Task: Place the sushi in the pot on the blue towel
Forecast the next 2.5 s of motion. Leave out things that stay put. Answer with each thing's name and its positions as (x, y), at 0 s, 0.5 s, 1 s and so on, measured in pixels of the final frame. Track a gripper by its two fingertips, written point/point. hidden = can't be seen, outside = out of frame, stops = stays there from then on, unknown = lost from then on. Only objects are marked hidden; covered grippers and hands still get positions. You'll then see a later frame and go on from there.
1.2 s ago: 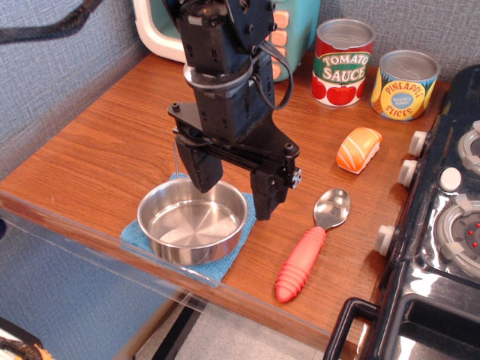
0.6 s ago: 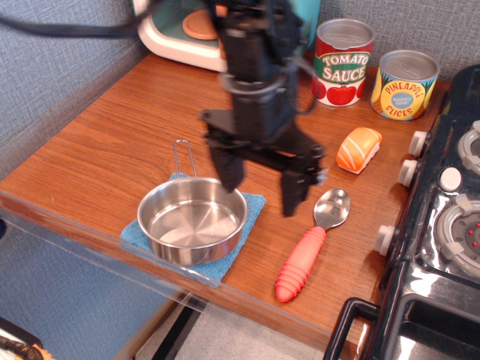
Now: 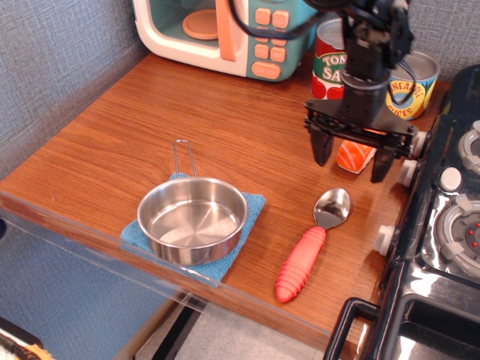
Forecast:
orange salmon sushi: (359, 150) (357, 150) (334, 142) (267, 142) (193, 199) (184, 218)
black robot gripper: (321, 165)/(376, 182) (330, 163)/(372, 176) (312, 153)/(350, 167) (243, 151)/(288, 171) (164, 200)/(214, 223) (145, 210)/(204, 235)

